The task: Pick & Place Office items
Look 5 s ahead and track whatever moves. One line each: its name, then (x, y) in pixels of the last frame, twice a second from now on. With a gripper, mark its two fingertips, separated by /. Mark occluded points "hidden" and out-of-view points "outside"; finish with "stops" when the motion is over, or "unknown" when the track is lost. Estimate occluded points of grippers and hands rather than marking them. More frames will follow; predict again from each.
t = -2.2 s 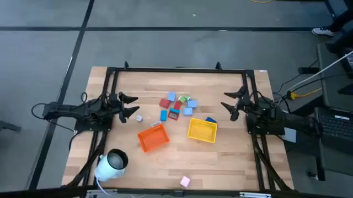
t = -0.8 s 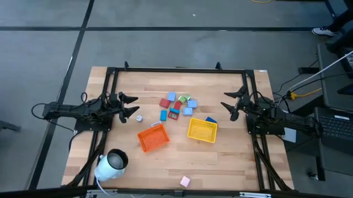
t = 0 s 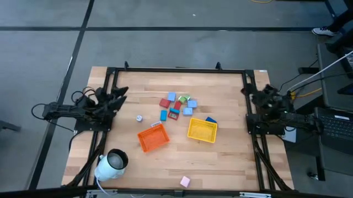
robot's left gripper: (129, 89)/(126, 98) (106, 79)/(99, 90) (108, 70)/(104, 76) (114, 70)/(110, 71) (127, 72)/(123, 79) (121, 76)/(131, 80) (117, 113)/(128, 118) (129, 118)/(140, 118) (135, 116)/(145, 119) (136, 116)/(145, 119) (139, 118)/(144, 120)
robot's right gripper: (257, 91)/(249, 84) (259, 100)/(249, 87) (272, 93)/(262, 77) (267, 95)/(257, 80) (265, 104)/(252, 89) (265, 95)/(253, 81) (233, 106)/(221, 95) (248, 102)/(233, 93) (261, 102)/(245, 91) (259, 102)/(243, 91) (259, 101)/(242, 91)

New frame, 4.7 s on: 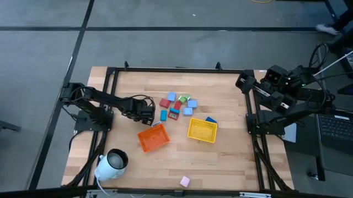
robot's left gripper: (138, 117)/(145, 120) (140, 118)/(144, 119) (153, 128)/(155, 131) (152, 135)/(154, 140) (151, 132)/(154, 139) (150, 109)/(156, 113) (158, 99)/(159, 109) (158, 99)/(156, 109) (164, 98)/(162, 109) stops
robot's right gripper: (259, 102)/(243, 92) (258, 99)/(242, 89) (259, 96)/(243, 85) (257, 92)/(242, 81) stops

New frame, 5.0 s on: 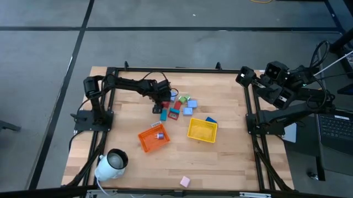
red square box: (165, 104) (163, 101) (158, 129) (154, 138) (151, 143) stops
robot's left gripper: (164, 100)/(163, 107) (161, 99)/(161, 106) (156, 127)/(156, 135) (155, 128)/(156, 138) (168, 103)/(175, 106) (166, 100)/(173, 101) (171, 96)/(178, 98) (168, 93)/(176, 96) (169, 96)/(177, 99) (170, 96)/(178, 98) (166, 96)/(174, 99)
robot's right gripper: (256, 91)/(241, 81) (256, 90)/(241, 81) (256, 91)/(241, 81) (258, 95)/(242, 85) (258, 96)/(242, 86) (255, 98)/(240, 87) stops

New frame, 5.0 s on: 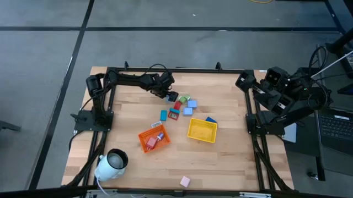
light blue square box: (168, 96) (167, 96) (165, 95) (157, 116) (156, 132) (157, 142) stops
robot's left gripper: (166, 96)/(174, 99) (163, 96)/(170, 99) (164, 98)/(166, 100) (153, 115)/(155, 118) (152, 133)/(154, 137) (152, 128)/(156, 133) (158, 108)/(161, 115) (157, 111)/(164, 113) (170, 99)/(171, 107) (180, 100)/(179, 107) (183, 93)/(180, 99)

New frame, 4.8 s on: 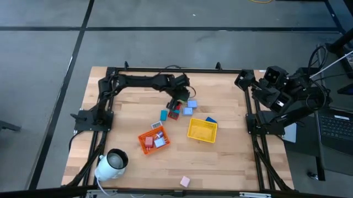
small green and white stamp: (182, 100) (182, 100) (183, 101) (176, 103) (170, 106) hidden hidden hidden hidden hidden hidden
robot's left gripper: (184, 95)/(181, 102) (183, 97)/(180, 103) (184, 98)/(182, 103) (184, 94)/(183, 98) (169, 100)/(169, 104) (163, 118)/(162, 122) (153, 132)/(153, 137) (157, 134)/(158, 139) (158, 130)/(160, 135) (158, 128)/(161, 134) (161, 129)/(161, 136)
robot's right gripper: (254, 92)/(239, 82) (255, 94)/(240, 84) (257, 97)/(241, 87) (257, 97)/(241, 87) (257, 98)/(242, 87) (258, 100)/(242, 89) (259, 100)/(243, 90) (255, 99)/(240, 90) (252, 99)/(237, 90) stops

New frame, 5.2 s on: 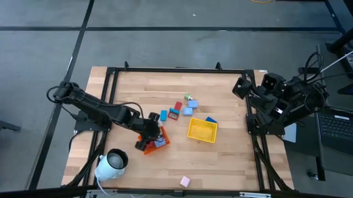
robot's left gripper: (160, 132)/(157, 139) (161, 106)/(161, 113) (147, 107)/(148, 115) (143, 108)/(145, 116) (144, 132)/(144, 140) (135, 133)/(137, 141) (133, 133)/(135, 141) (131, 132)/(133, 140) stops
robot's right gripper: (251, 99)/(236, 90) (232, 115)/(218, 103) (197, 155)/(193, 144) (206, 164)/(200, 154) (191, 175)/(184, 165) (191, 187)/(182, 175) (189, 185)/(180, 174) (189, 186)/(180, 175) (189, 186)/(182, 177) (185, 182)/(181, 175) (170, 159)/(167, 151)

